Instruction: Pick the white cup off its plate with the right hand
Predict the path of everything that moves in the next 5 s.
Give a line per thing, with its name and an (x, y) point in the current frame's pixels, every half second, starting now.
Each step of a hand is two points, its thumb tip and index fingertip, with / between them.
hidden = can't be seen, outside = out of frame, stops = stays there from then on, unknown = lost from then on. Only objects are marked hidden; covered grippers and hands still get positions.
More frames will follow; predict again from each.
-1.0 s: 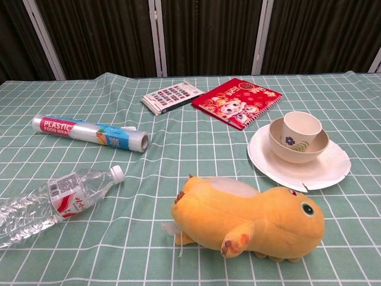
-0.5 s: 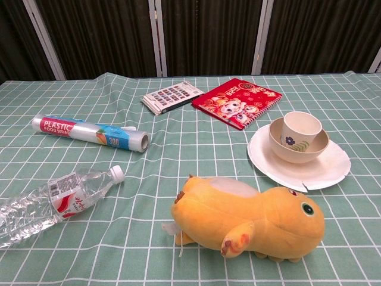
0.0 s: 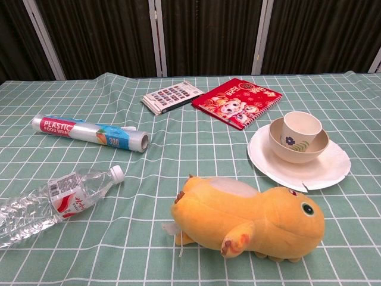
white paper cup with flower print: (299, 134) (299, 134) (299, 134) (299, 134) (298, 133) (297, 124) (329, 94) (365, 101) hidden (380, 137) (380, 137)
right robot hand: outside outside (301, 144)/(293, 125) (299, 140)/(294, 125) (300, 139)/(298, 130) (304, 129)/(302, 124) (339, 94)/(338, 88) outside outside outside outside

